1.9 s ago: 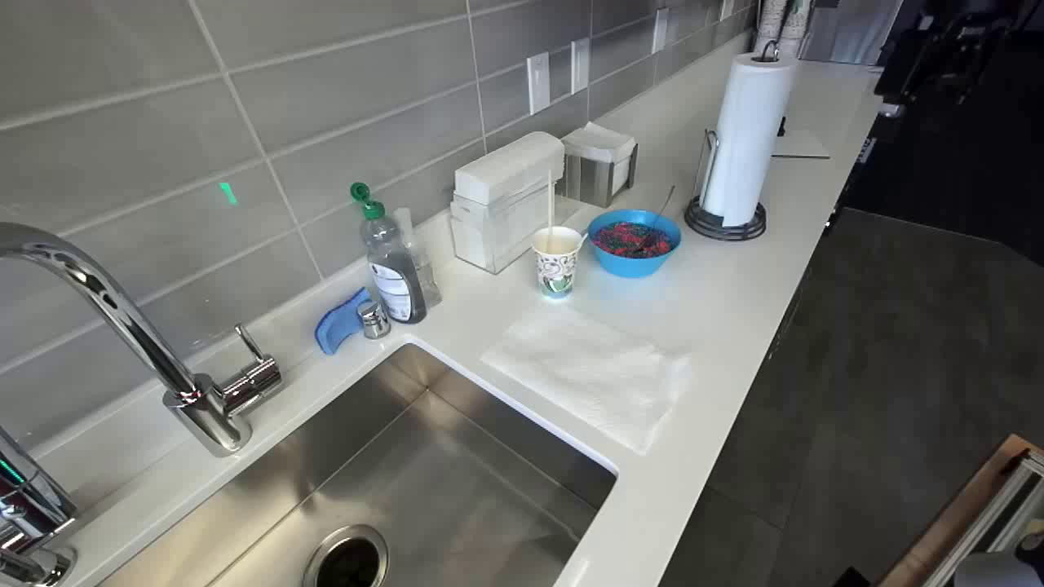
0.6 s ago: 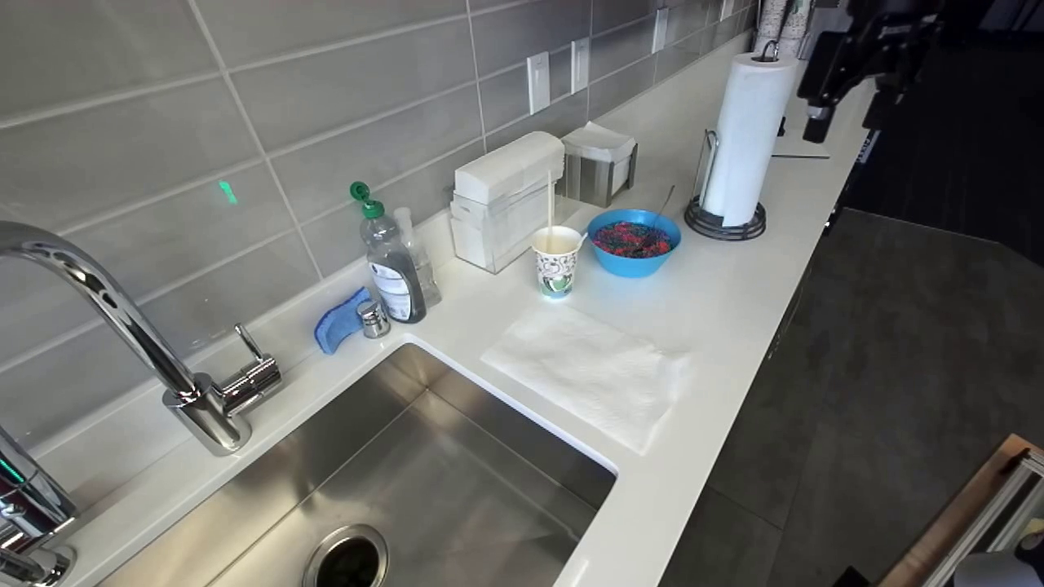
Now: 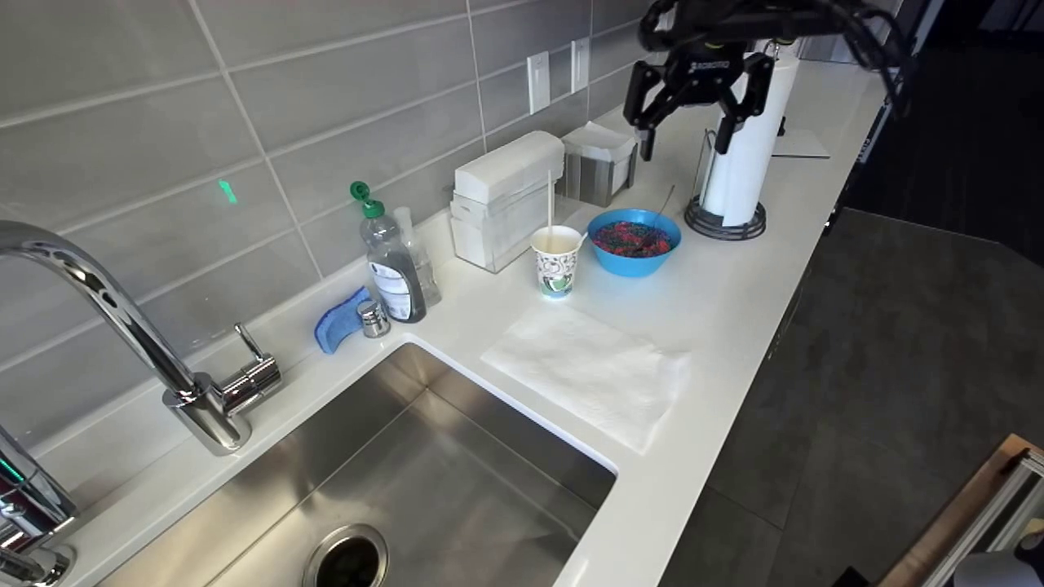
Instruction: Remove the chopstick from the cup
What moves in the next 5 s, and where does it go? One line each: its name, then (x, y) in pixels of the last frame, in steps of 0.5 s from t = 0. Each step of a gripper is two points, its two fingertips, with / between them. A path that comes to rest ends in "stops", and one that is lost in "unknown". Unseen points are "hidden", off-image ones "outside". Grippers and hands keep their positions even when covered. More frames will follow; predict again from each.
gripper: (718, 151)/(650, 159) (663, 162)/(600, 167) (665, 157)/(602, 161) (648, 172)/(586, 176) (612, 182)/(556, 186) (593, 184)/(542, 187) (570, 188)/(538, 190) (561, 188)/(533, 190) (553, 190)/(537, 192) (547, 190)/(543, 191) (542, 184)/(539, 184)

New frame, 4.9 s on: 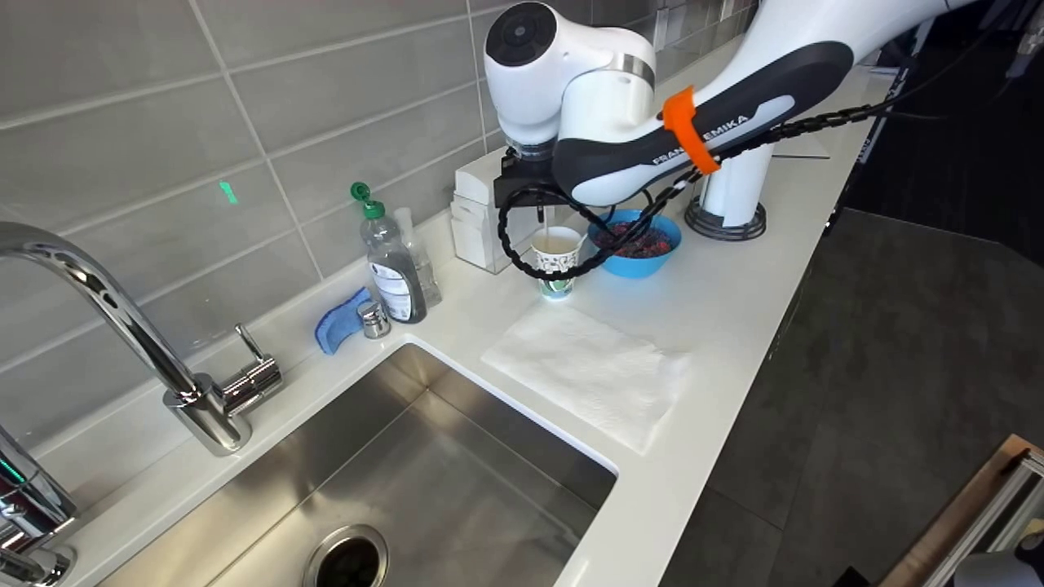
light wooden chopstick: (548, 232) (551, 218) (555, 204) (558, 192) (558, 212) (559, 232) (562, 256) (574, 294) (566, 309) (563, 332) (569, 373)
gripper: (544, 187)/(541, 187) (546, 170)/(543, 170) (556, 147)/(552, 147) (561, 103)/(557, 103) (536, 101)/(532, 101) (514, 144)/(510, 146) (527, 203)/(523, 205) (525, 258)/(523, 260) (520, 261)/(518, 263) (511, 299)/(509, 302) (518, 341)/(516, 344)

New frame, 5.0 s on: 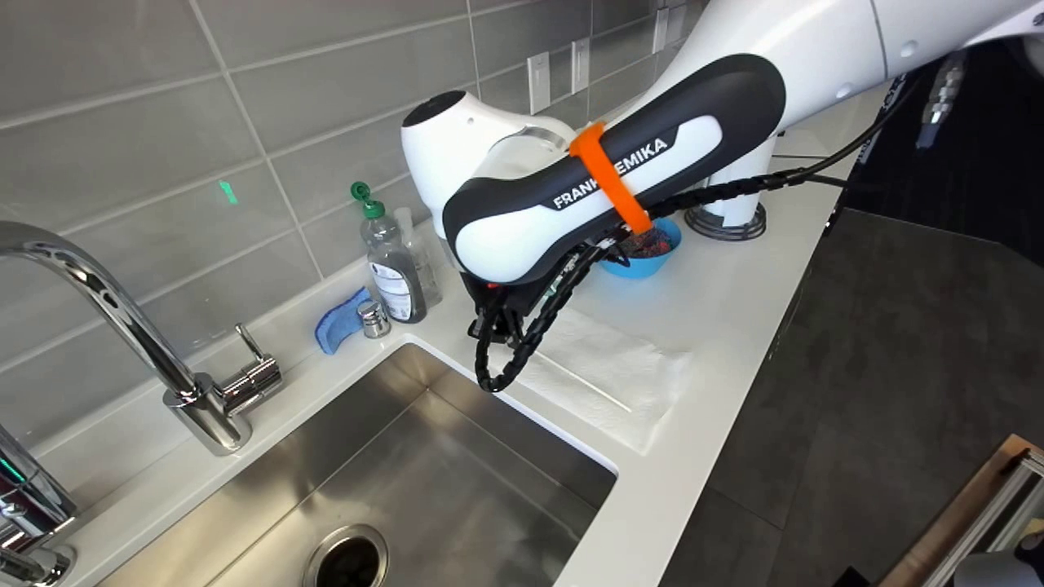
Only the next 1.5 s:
gripper: (518, 341)/(516, 344) (531, 346)/(524, 356) (530, 320)/(506, 353) (527, 275)/(487, 319)

